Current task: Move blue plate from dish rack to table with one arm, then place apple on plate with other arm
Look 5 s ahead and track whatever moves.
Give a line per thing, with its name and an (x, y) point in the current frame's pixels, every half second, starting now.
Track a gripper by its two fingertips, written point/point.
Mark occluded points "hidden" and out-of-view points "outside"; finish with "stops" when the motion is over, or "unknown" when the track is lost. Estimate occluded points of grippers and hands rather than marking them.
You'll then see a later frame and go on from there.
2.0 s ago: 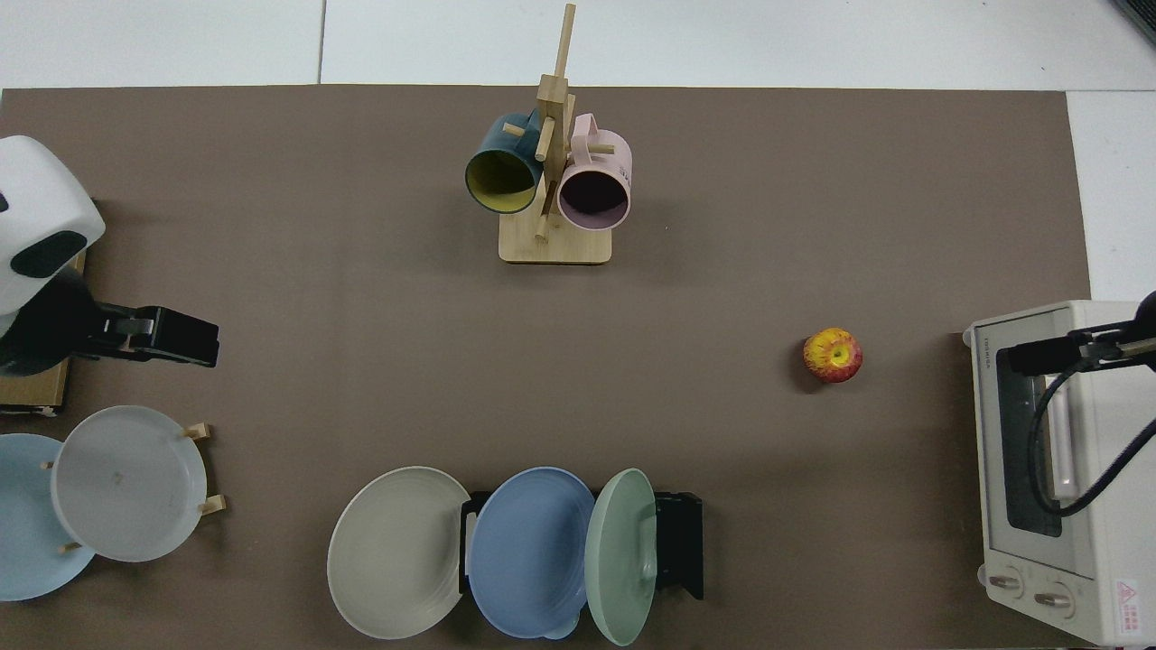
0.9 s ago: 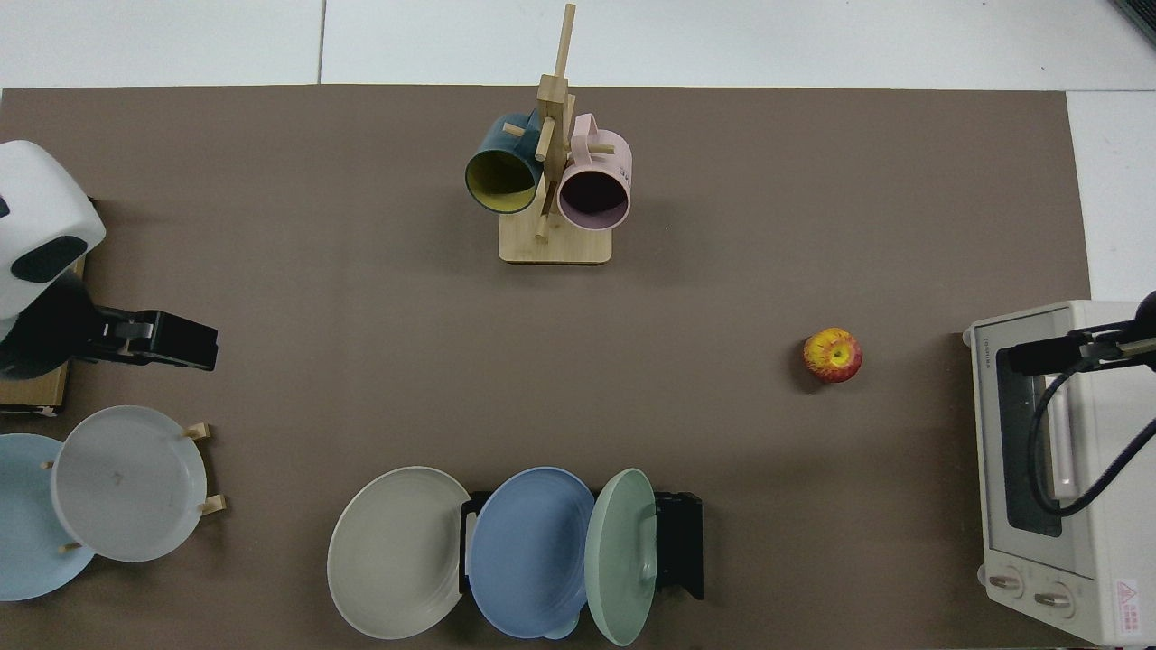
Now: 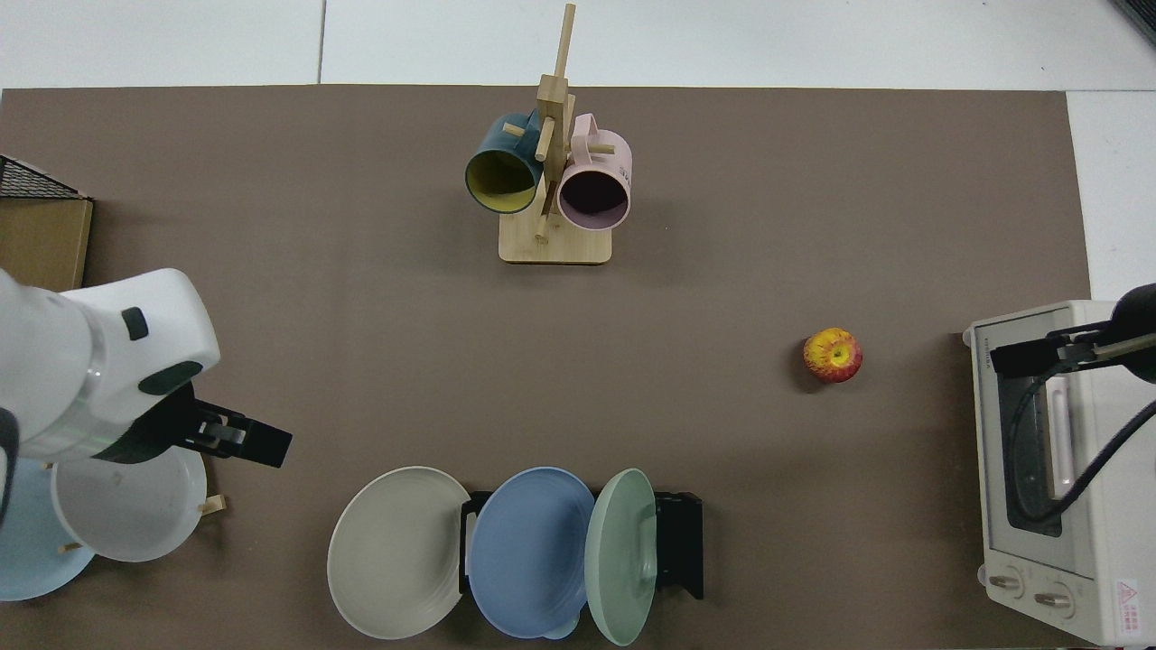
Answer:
blue plate: (533, 552) (533, 552) (533, 552) (533, 552) (534, 552) (539, 551) (514, 531) (504, 463) (504, 367) (509, 353) (532, 350)
red and yellow apple: (833, 356) (833, 356) (833, 356) (833, 356) (832, 356) (831, 356) (830, 352) (835, 322) (861, 330) (879, 361) (880, 365)
robot's left gripper: (276, 449)/(195, 428) (424, 487)/(356, 459) (497, 530)/(432, 503) (519, 548)/(455, 528) (537, 550)/(474, 538) (517, 547)/(498, 544) (492, 537)/(482, 536) (474, 423)/(465, 422) (476, 358)/(469, 360) (481, 353)/(475, 354) (506, 349)/(498, 351)
robot's right gripper: (1095, 343)/(1003, 361) (1044, 319)/(957, 341) (934, 302)/(861, 325) (891, 315)/(827, 335) (861, 343)/(800, 358) (862, 351)/(802, 365) (854, 351)/(808, 361) (865, 309)/(814, 317) (885, 330)/(832, 339) (902, 359)/(848, 369) (903, 362)/(849, 372)

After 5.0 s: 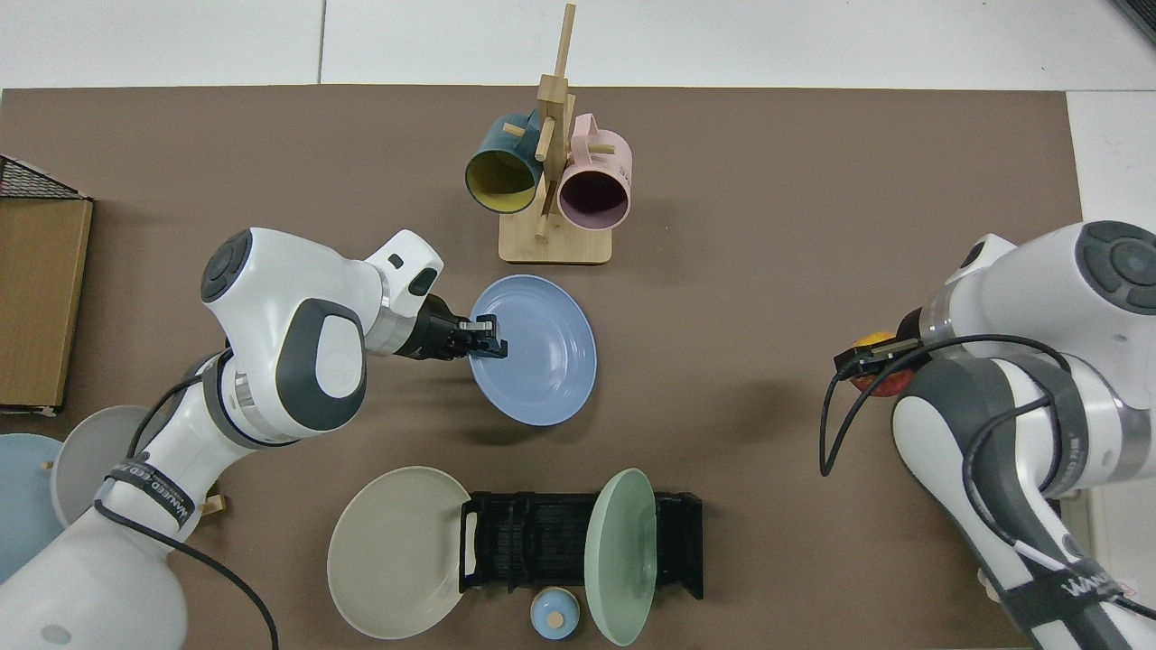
blue plate: (533, 350) (562, 351) stops
red and yellow apple: (880, 365) (867, 360) (774, 359) (671, 361) (613, 358) (567, 353) (555, 360) stops
robot's left gripper: (507, 349)/(498, 351) (519, 352)/(487, 355) (477, 339)/(430, 334) (361, 344)/(300, 330) (312, 348)/(216, 327) (299, 357)/(203, 335) (283, 372)/(181, 352) (278, 372)/(174, 354) (268, 356)/(162, 338) (264, 327)/(158, 310) (262, 348)/(156, 331)
robot's right gripper: (903, 363)/(849, 372) (895, 356)/(842, 366) (801, 356)/(747, 362) (660, 362)/(608, 359) (582, 346)/(532, 348) (582, 344)/(533, 346) (575, 362)/(526, 365) (578, 365)/(529, 368) (597, 365)/(534, 371) (658, 344)/(589, 343) (813, 338)/(735, 338)

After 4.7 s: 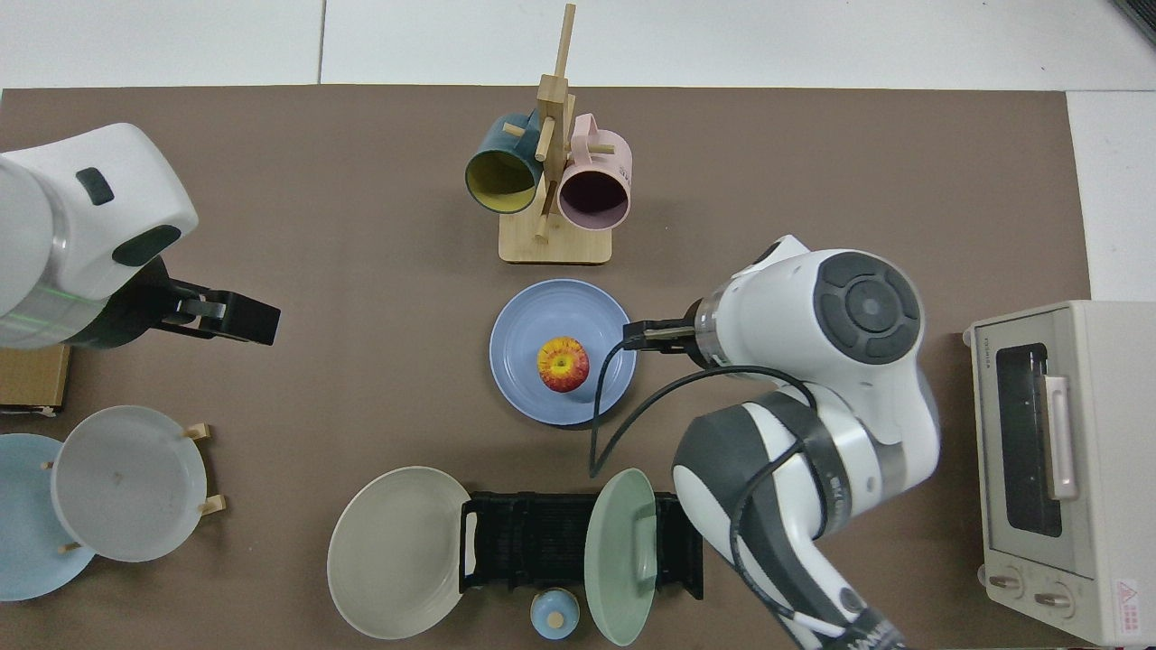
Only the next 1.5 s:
robot's left gripper: (262, 331)/(156, 314) (261, 353)/(155, 335) stops
robot's right gripper: (720, 341)/(647, 341) (891, 335)/(811, 337) (1034, 304)/(946, 312) (1061, 305)/(969, 315)

